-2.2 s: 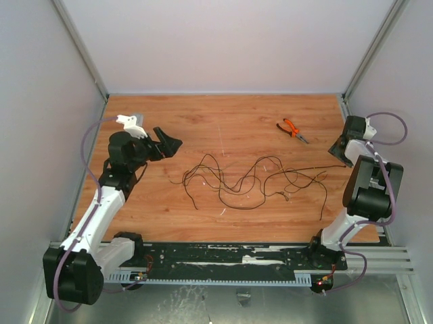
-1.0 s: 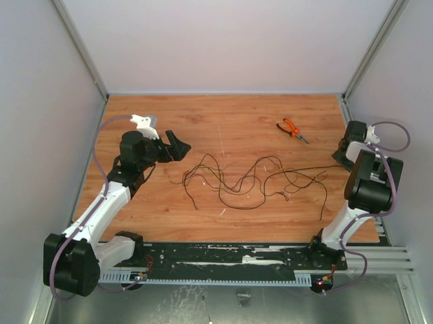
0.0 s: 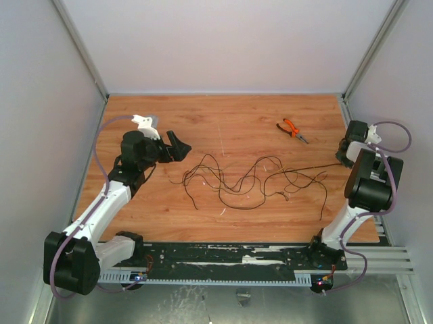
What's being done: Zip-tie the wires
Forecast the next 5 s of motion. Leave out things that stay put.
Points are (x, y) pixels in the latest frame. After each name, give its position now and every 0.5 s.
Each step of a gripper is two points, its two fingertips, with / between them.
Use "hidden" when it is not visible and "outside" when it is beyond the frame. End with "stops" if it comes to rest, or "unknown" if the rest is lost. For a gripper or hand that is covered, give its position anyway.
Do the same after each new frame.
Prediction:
black zip tie: (314, 167) (318, 165) (302, 129) (278, 125) (261, 132) (249, 138) (244, 138) (241, 136) (240, 134) (238, 136) (237, 138)
left gripper: (170, 132)/(191, 148) (170, 129)/(192, 145) (164, 108)/(192, 124) (200, 117)/(207, 123) (227, 119)/(229, 126) (238, 113)/(240, 123) (240, 112)/(242, 119) (241, 112)/(242, 116) (240, 111)/(240, 114) (229, 101)/(236, 107) (220, 98)/(232, 105)
right gripper: (339, 161)/(344, 165) (343, 153)/(346, 155) (314, 112)/(316, 115) (277, 90)/(279, 94) (253, 94)/(254, 97) (241, 101)/(242, 103) (240, 106)/(238, 110) (244, 111)/(237, 119) (241, 124)/(233, 132) (234, 128)/(232, 132) (231, 130)/(231, 133)

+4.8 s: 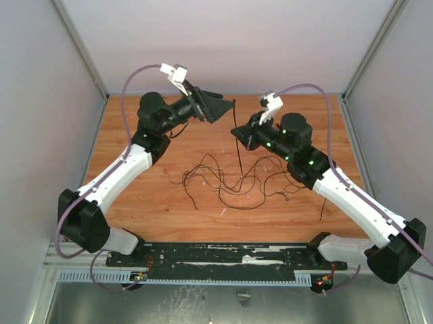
black zip tie: (237, 137) (236, 138) (236, 139) (236, 139) (237, 140) (234, 136) (225, 126) (228, 141) (231, 151) (233, 154) (235, 154)
left gripper: (223, 96)/(234, 104) (224, 103)/(232, 109) (230, 113)/(234, 117) (234, 118)/(235, 121) (234, 118)/(235, 121) (232, 115)/(233, 117) (224, 107)/(225, 110) (229, 122)/(229, 124) (232, 131)/(233, 134) (235, 128)/(232, 138) (233, 121)/(232, 136)
right gripper: (231, 130)/(231, 132) (232, 130)/(232, 133) (232, 130)/(232, 133) (232, 130)/(232, 133) (232, 130)/(232, 133) (234, 131)/(234, 136) (243, 133)/(237, 143) (250, 129)/(237, 138) (235, 132)/(230, 140) (232, 136)/(231, 140) (230, 137)/(231, 140)

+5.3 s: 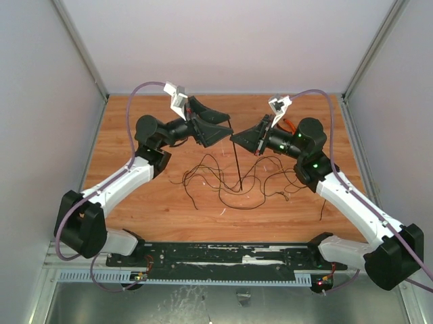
black zip tie: (235, 153) (234, 150) (233, 150) (233, 151) (234, 146) (235, 126) (236, 135) (237, 145) (237, 154) (238, 162) (238, 163)
left gripper: (229, 117)/(233, 132) (231, 122)/(233, 130) (232, 122)/(233, 127) (232, 122)/(233, 125) (233, 118)/(233, 120) (235, 102)/(235, 105) (237, 112)/(237, 114) (238, 121)/(238, 124) (240, 131)/(240, 133) (241, 139)/(241, 141) (241, 140)/(241, 143)
right gripper: (230, 137)/(231, 140) (230, 134)/(230, 136) (229, 134)/(229, 137) (229, 136)/(229, 138) (233, 134)/(231, 138) (255, 133)/(242, 140) (251, 148)/(239, 160) (246, 163)/(236, 180) (242, 178)/(233, 200) (238, 191)/(231, 216) (237, 191)/(231, 214)

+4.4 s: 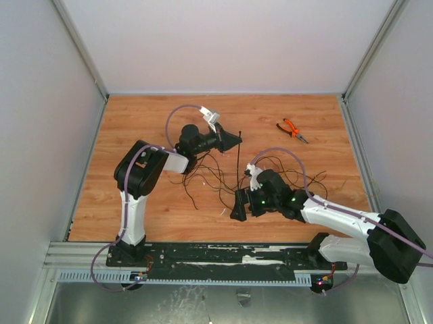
left gripper: (242, 139)/(242, 141) (241, 140)/(241, 142) (240, 141)/(240, 144) (240, 143)/(240, 145) (239, 144)/(239, 146) (239, 145)/(239, 147) (238, 146)/(238, 149) (238, 147)/(238, 150) (237, 149)/(237, 151) stops
right gripper: (238, 191)/(231, 217) (238, 191)/(231, 214) (237, 190)/(231, 212) (236, 190)/(231, 209) (236, 189)/(231, 207) (235, 189)/(232, 205) (234, 188)/(232, 202) (234, 188)/(232, 200) (233, 188)/(232, 198) (232, 187)/(232, 195) (232, 187)/(233, 193)

